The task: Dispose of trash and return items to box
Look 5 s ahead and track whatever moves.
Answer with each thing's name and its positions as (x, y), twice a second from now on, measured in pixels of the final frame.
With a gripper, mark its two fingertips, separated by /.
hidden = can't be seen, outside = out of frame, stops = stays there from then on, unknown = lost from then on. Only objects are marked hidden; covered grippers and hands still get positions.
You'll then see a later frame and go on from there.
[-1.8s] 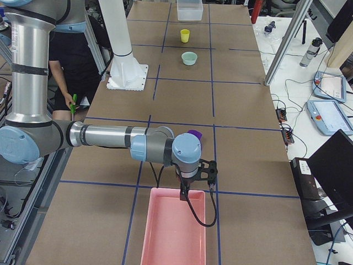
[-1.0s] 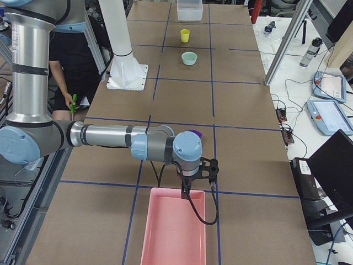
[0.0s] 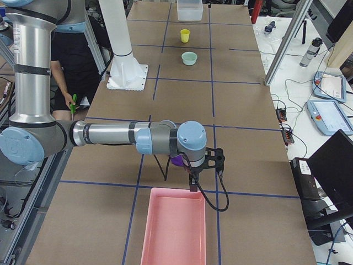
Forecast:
yellow cup: (185, 36) (185, 36) (185, 36) (185, 36) (185, 36) (185, 36) (185, 36) (185, 36) (189, 28) (193, 19) (197, 10)
robot's left gripper: (213, 7)/(209, 11) (205, 13)/(201, 18) (194, 18)/(191, 23) (191, 27)/(189, 32) (190, 29)/(188, 33) (188, 29)/(186, 34) (186, 30)/(184, 35) (186, 32)/(184, 36) (185, 35)/(185, 35) (191, 24)/(191, 25) (197, 10)/(197, 10)
robot's right gripper: (195, 167)/(194, 187) (194, 168)/(193, 188) (195, 162)/(194, 183) (196, 161)/(195, 181) (195, 161)/(195, 182) (195, 161)/(195, 182) (195, 162)/(195, 182) (195, 162)/(195, 182) (195, 162)/(195, 182) (194, 157)/(195, 177) (192, 142)/(192, 159)

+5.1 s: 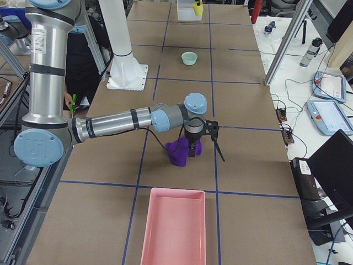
yellow cup: (198, 9) hidden hidden hidden hidden hidden hidden hidden (188, 4) (188, 8) (188, 12)
purple cloth: (184, 149) (184, 149) (185, 146) (189, 141) (192, 135) (196, 131) (199, 133) (202, 135) (203, 137) (203, 141) (205, 154)
robot's left gripper: (198, 8)/(198, 8) outside outside outside outside outside outside (187, 1)/(187, 1) (188, 4)/(188, 5) (188, 8)/(188, 8) (189, 8)/(188, 10)
robot's right gripper: (193, 140)/(192, 156) (193, 129)/(192, 141) (192, 129)/(191, 141) (193, 135)/(193, 139) (197, 128)/(197, 129) (199, 120)/(199, 120) (203, 117)/(203, 118) (207, 121)/(207, 121) (207, 123)/(207, 124) (206, 126)/(206, 126) (208, 144)/(208, 144)

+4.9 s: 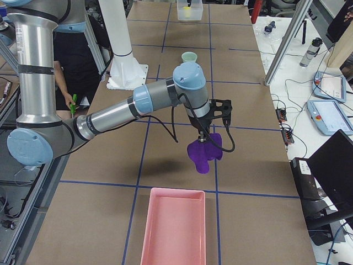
mint green bowl: (189, 58) (189, 58) (189, 58) (189, 58) (189, 58) (189, 58) (189, 58) (189, 58) (189, 58) (190, 55) (190, 50)
purple cloth: (205, 152) (205, 176) (203, 200) (198, 226) (193, 231) (188, 236) (183, 242) stops
robot's left gripper: (189, 8)/(188, 9) (192, 5)/(189, 9) outside outside (212, 1)/(211, 4) (201, 27)/(201, 31) (191, 43)/(192, 47) (189, 50)/(190, 55) (188, 54)/(189, 58) (188, 56)/(188, 58) (189, 50)/(189, 50)
robot's right gripper: (208, 141)/(208, 142) (207, 163)/(207, 164) (208, 190)/(208, 190) (201, 220)/(201, 221) (191, 224)/(191, 234) (195, 198)/(194, 221) (202, 167)/(200, 188) (204, 149)/(202, 169) (204, 143)/(203, 162) (204, 142)/(203, 161) (204, 139)/(203, 158)

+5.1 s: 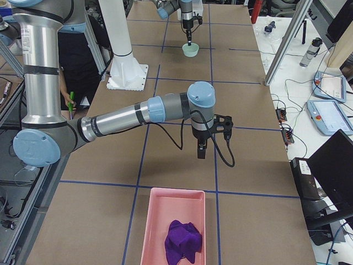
mint green bowl: (190, 50) (196, 33) (202, 16) hidden hidden hidden hidden hidden (188, 5) stops
robot's left gripper: (189, 47)/(189, 48) (198, 31)/(198, 31) (204, 15)/(204, 15) outside outside outside outside outside outside outside outside
robot's right gripper: (204, 139)/(203, 157) (204, 135)/(203, 153) (203, 133)/(202, 151) (199, 137)/(198, 155) (197, 138)/(196, 156) (198, 136)/(196, 154) (198, 135)/(196, 153) (198, 136)/(196, 154) (197, 136)/(196, 154) (194, 139)/(193, 157) (192, 141)/(190, 159)

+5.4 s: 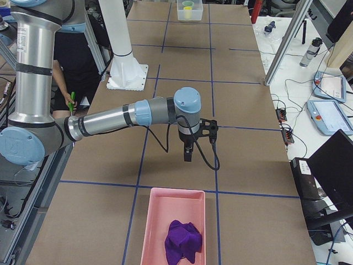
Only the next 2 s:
robot's right gripper: (190, 142)/(189, 160) (184, 147)/(183, 165) (185, 163)/(185, 183) stops

